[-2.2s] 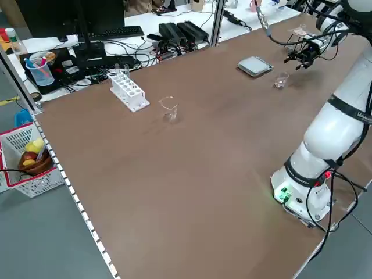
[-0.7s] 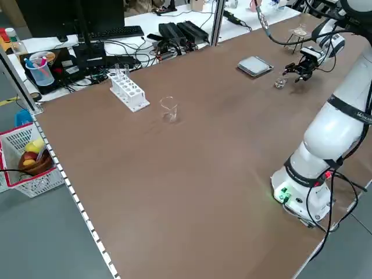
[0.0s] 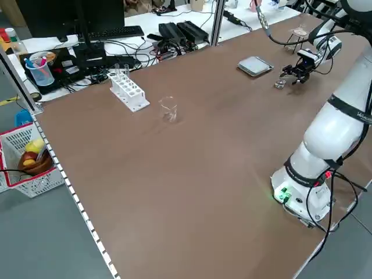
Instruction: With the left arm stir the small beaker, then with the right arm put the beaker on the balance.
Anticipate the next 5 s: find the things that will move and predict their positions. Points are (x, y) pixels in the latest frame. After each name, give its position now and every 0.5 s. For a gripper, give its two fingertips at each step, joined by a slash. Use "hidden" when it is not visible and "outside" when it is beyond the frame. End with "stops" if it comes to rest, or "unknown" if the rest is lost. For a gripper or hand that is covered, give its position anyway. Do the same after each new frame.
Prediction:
small glass beaker: (281, 80) (281, 80) (281, 80) (281, 80) (281, 80) (276, 70) (271, 60) (266, 50) (263, 51) (260, 52) (256, 52)
black robot gripper: (280, 76)/(292, 84) (279, 76)/(291, 84) (277, 77)/(289, 84) (277, 77)/(287, 84) (277, 77)/(284, 83) (272, 67)/(279, 72) (268, 57)/(275, 62) (264, 47)/(270, 52) (261, 47)/(266, 53) (258, 48)/(263, 54) (255, 49)/(259, 55)

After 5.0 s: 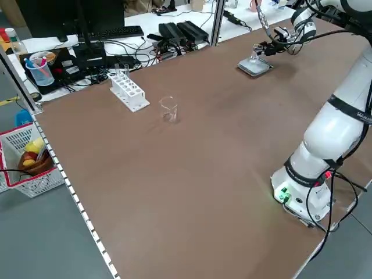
black robot gripper: (255, 49)/(259, 55) (254, 48)/(260, 55) (254, 48)/(261, 55) (256, 46)/(263, 53) (258, 45)/(265, 50) (263, 38)/(269, 43) (269, 27)/(274, 32) (275, 17)/(280, 21) (279, 9)/(284, 14) outside outside

